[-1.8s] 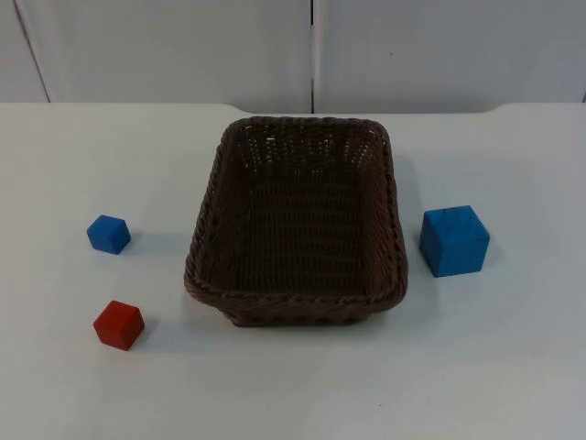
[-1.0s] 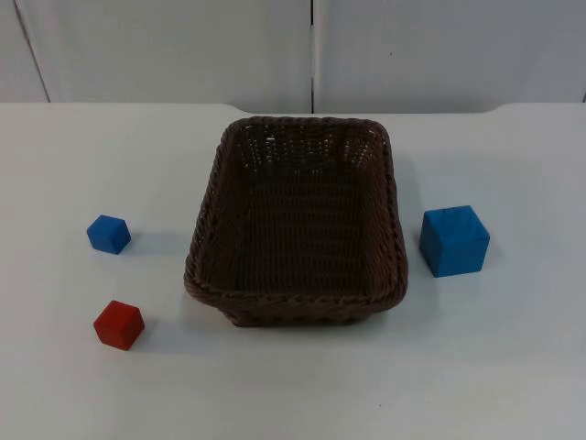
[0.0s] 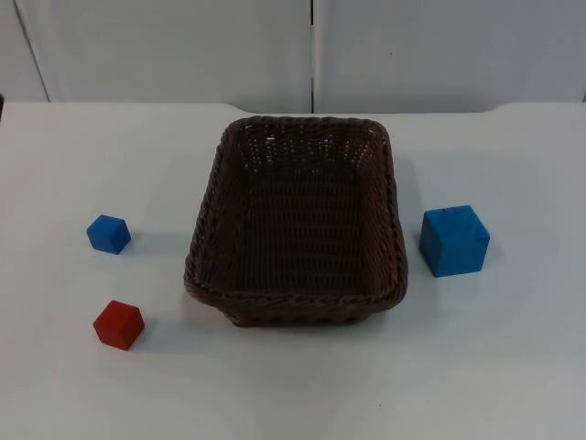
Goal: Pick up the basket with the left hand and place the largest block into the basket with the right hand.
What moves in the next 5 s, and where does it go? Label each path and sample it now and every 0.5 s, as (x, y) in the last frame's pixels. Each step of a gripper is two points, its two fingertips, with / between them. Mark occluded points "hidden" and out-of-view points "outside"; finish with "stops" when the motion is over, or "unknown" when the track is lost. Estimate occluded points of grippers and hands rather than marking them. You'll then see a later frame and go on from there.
dark brown wicker basket: (299, 220) (299, 220) (299, 220) (299, 220) (299, 220) (299, 220) (299, 220) (299, 220) (299, 205) (306, 120) (295, 145)
robot's left gripper: outside outside/(28, 63) outside/(74, 60) (64, 112)/(144, 100) (165, 147)/(235, 141) (196, 172)/(261, 162) (205, 219)/(269, 204) (218, 228)/(258, 219) (237, 216)/(246, 213) (237, 109)/(246, 105) (223, 128)/(233, 123)

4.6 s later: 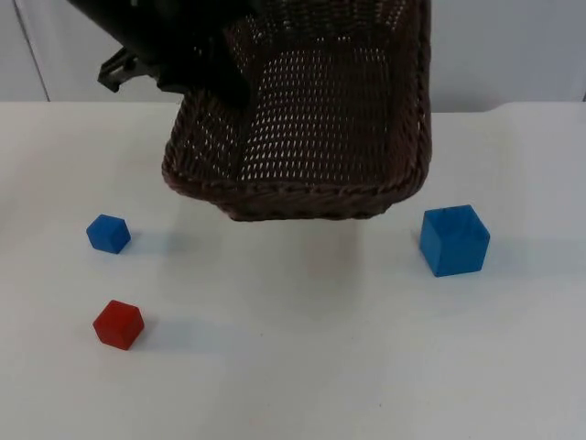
dark brown wicker basket: (308, 100) (292, 156) (259, 241) (231, 293) (222, 291) stops
robot's left gripper: (237, 100)/(247, 95) (219, 144)/(230, 139) (180, 223)/(192, 218) (147, 275)/(160, 271) (144, 272)/(156, 268) stops
robot's right gripper: outside outside outside outside outside outside outside outside outside (490, 180)/(573, 161) (470, 178)/(559, 168)

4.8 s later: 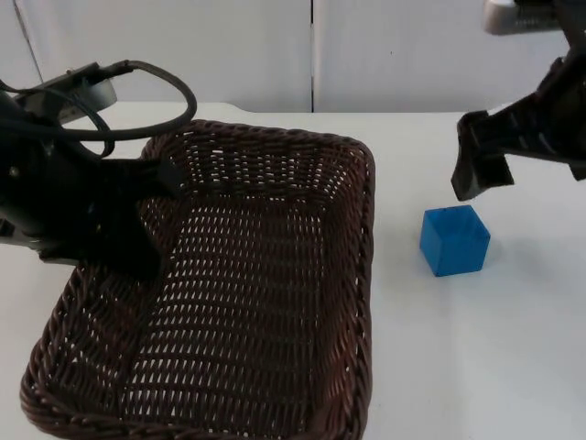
large blue cube: (454, 240) (454, 240) (454, 240) (476, 212) (497, 184) (519, 156) (528, 130) (537, 104) (526, 91) (437, 128) (348, 166)
robot's right gripper: (471, 188)/(558, 174) (452, 169)/(538, 162) (422, 244)/(497, 232) (400, 251)/(471, 239) (420, 251)/(458, 244) (487, 156)/(533, 146) (547, 70)/outside (559, 69)/outside (497, 95)/(547, 78) (393, 137)/(440, 110) (313, 168)/(357, 140)

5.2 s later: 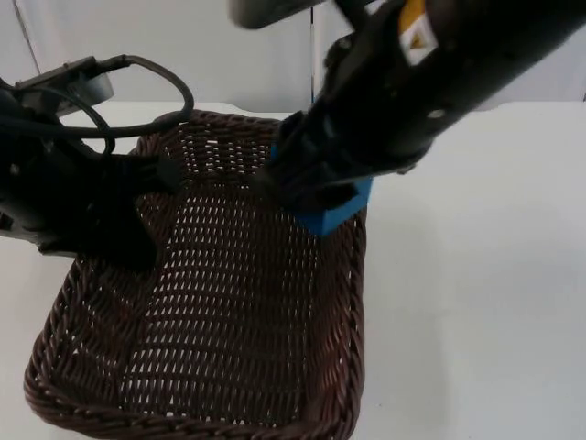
dark brown wicker basket: (215, 281) (215, 280) (214, 280) (214, 281) (213, 281) (212, 276) (237, 265) (299, 250) (348, 256) stops
large blue cube: (321, 177) (286, 186) (279, 207) (283, 228) (284, 234) (282, 227) (298, 218) (346, 210) (385, 220) (385, 226) (383, 226)
robot's left gripper: (139, 261)/(151, 258) (139, 261)/(151, 258) (139, 260)/(151, 258) (139, 260)/(151, 258) (139, 260)/(151, 258) (139, 260)/(151, 258) (138, 249)/(150, 246) (209, 235)/(219, 231) (274, 257)/(283, 253) (265, 255)/(297, 242) (244, 221)/(295, 199)
robot's right gripper: (287, 190)/(330, 162) (253, 202)/(292, 175) (246, 222)/(284, 195) (238, 224)/(287, 189) (282, 145)/(337, 111) (339, 59)/(402, 26) (346, 43)/(409, 11) (346, 43)/(409, 11) (352, 50)/(415, 17) (356, 54)/(419, 21) (360, 53)/(422, 18)

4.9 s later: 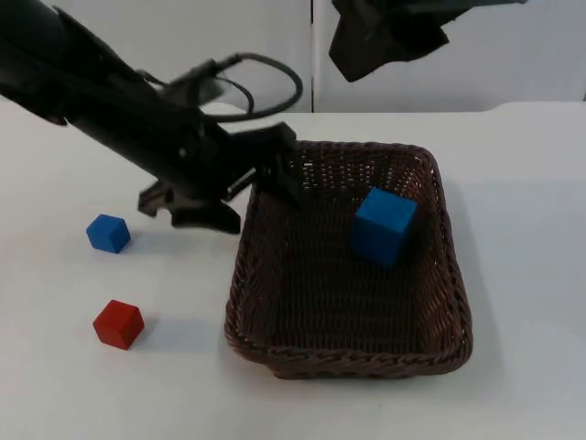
robot's left gripper: (251, 234)/(301, 212) (223, 167)/(277, 153) (197, 132)/(256, 119) (138, 92)/(206, 80) outside outside outside outside outside outside outside
robot's right gripper: (359, 54)/(421, 19) outside outside outside outside outside outside outside outside outside outside

